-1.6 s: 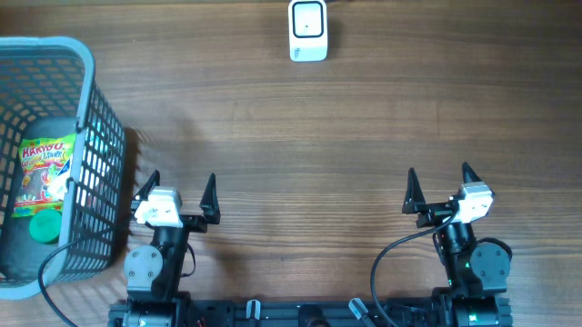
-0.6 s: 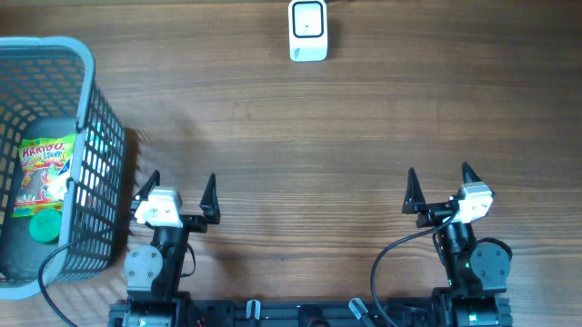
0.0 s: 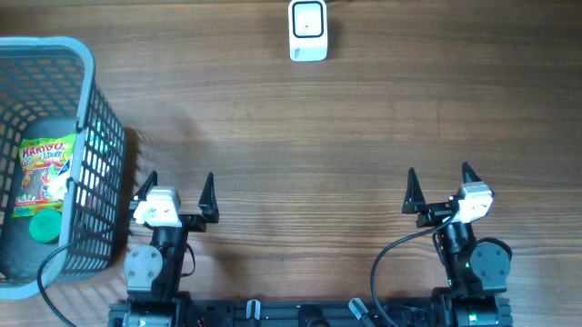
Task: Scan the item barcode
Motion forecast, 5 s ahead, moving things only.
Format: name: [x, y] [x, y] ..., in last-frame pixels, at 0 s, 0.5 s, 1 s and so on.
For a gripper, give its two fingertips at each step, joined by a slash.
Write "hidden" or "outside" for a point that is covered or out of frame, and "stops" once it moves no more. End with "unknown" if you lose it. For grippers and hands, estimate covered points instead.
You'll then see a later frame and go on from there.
small jar with green lid: [46, 226] [46, 226] [46, 226] [46, 226] [46, 226] [46, 226] [46, 226] [46, 226] hidden hidden [83, 142]
robot's left gripper: [159, 171]/[208, 174] [159, 171]/[208, 174] [160, 171]/[209, 175] [153, 163]/[204, 165] [177, 145]/[225, 155] [1, 147]/[36, 91] [21, 222]/[24, 169] [48, 252]/[36, 208] [70, 250]/[63, 225] [43, 209]/[35, 180] [84, 141]/[86, 108]

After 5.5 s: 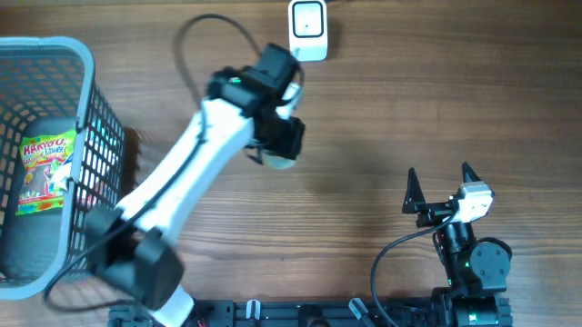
small jar with green lid: [280, 153] [306, 153] stops
white and blue packet: [71, 174] [71, 174] [71, 174] [71, 174] [71, 174] hidden hidden [44, 168] [31, 151] stops
robot's left gripper: [272, 141]/[299, 150] [302, 146]/[324, 160] [281, 137]/[316, 166] [7, 188]/[5, 123] [54, 191]/[41, 147] [88, 202]/[76, 163] [88, 199]/[78, 168] [27, 167]/[9, 128] [31, 197]/[13, 146] [53, 203]/[57, 163] [7, 151]/[7, 151]

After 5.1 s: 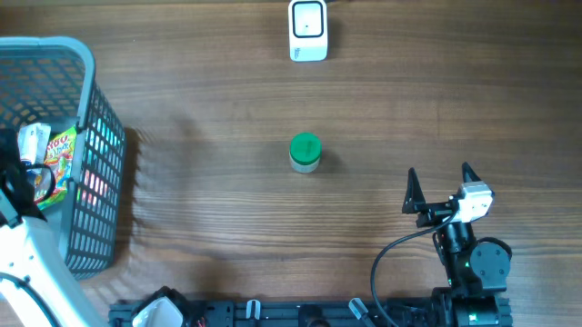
Haribo candy bag: [51, 168] [50, 169] [30, 151] [36, 128] [122, 140] [208, 153] [259, 161] stops
small pink tissue pack: [91, 188] [91, 188] [91, 188] [91, 188] hidden hidden [91, 188] [91, 188] [85, 181] [97, 142] [266, 71]
robot's left gripper: outside [64, 199]/[67, 156] [66, 173]/[66, 173] [26, 125]/[26, 125] [227, 167]/[227, 167] [248, 164]/[276, 128] outside [57, 181]/[84, 142] [89, 199]/[112, 170] [38, 143]/[46, 133] [295, 73]/[306, 75]

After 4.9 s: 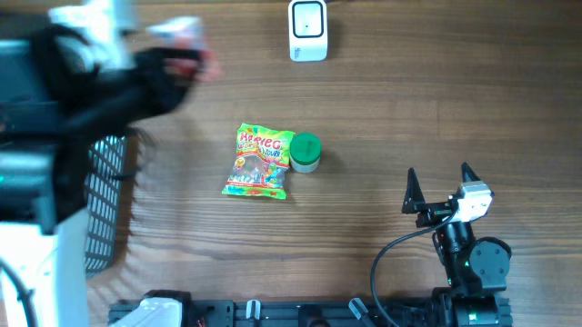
small pink tissue pack: [186, 50] [378, 117] [361, 141] [358, 135] stops
teal wipes packet: [85, 151] [85, 151] [85, 151] hidden hidden [85, 151] [85, 151] [85, 151] [106, 153] [168, 160] [229, 167]
robot's left gripper: [197, 62]/[207, 60] [375, 129]/[385, 132] [350, 104]/[394, 118] [25, 135]/[61, 77] [46, 184]/[22, 139] [65, 185]/[45, 147] [64, 185]/[44, 147] [62, 182]/[43, 143] [91, 165]/[83, 130] [45, 135]/[44, 134] [225, 130]/[228, 128]

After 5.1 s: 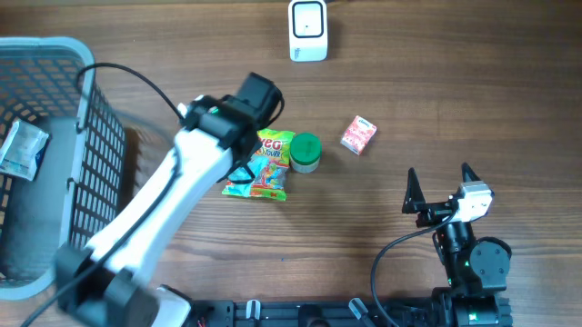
small jar with green lid: [306, 153] [331, 154] [362, 156] stops
Haribo candy bag: [259, 163] [283, 163] [314, 163] stops
teal wipes packet: [246, 169] [258, 163] [280, 147] [266, 156] stops
white and blue packet: [22, 150] [22, 150] [22, 150] [22, 150] [22, 150] [23, 150] [28, 151] [32, 152] [40, 148] [50, 144] [50, 142]
robot's left gripper: [223, 155]/[228, 152] [264, 162]/[265, 160] [262, 139]/[271, 130] [240, 138]/[274, 109] outside [36, 170]/outside [36, 146]/[17, 130] [25, 140]/[25, 140] outside [43, 144]/[12, 103] [66, 140]/[35, 107]

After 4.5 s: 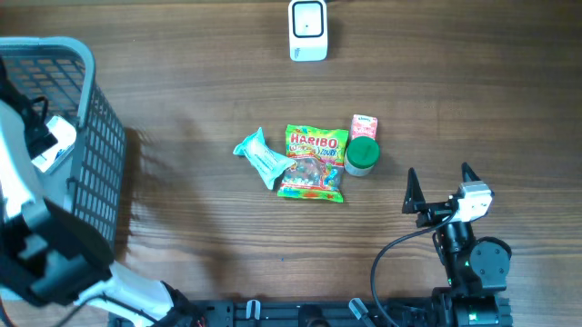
white and blue packet: [50, 144] [50, 142] [50, 140] hidden hidden hidden hidden hidden hidden [102, 124] [241, 174]
robot's left gripper: [37, 143]/[5, 101] [66, 140]/[34, 107] [66, 154]/[40, 131] [86, 183]/[62, 155] [92, 178]/[82, 143] [87, 184]/[81, 158] [89, 193]/[80, 160] [85, 191]/[73, 156] [84, 177]/[79, 157] [13, 133]/outside [231, 174]/[256, 158]

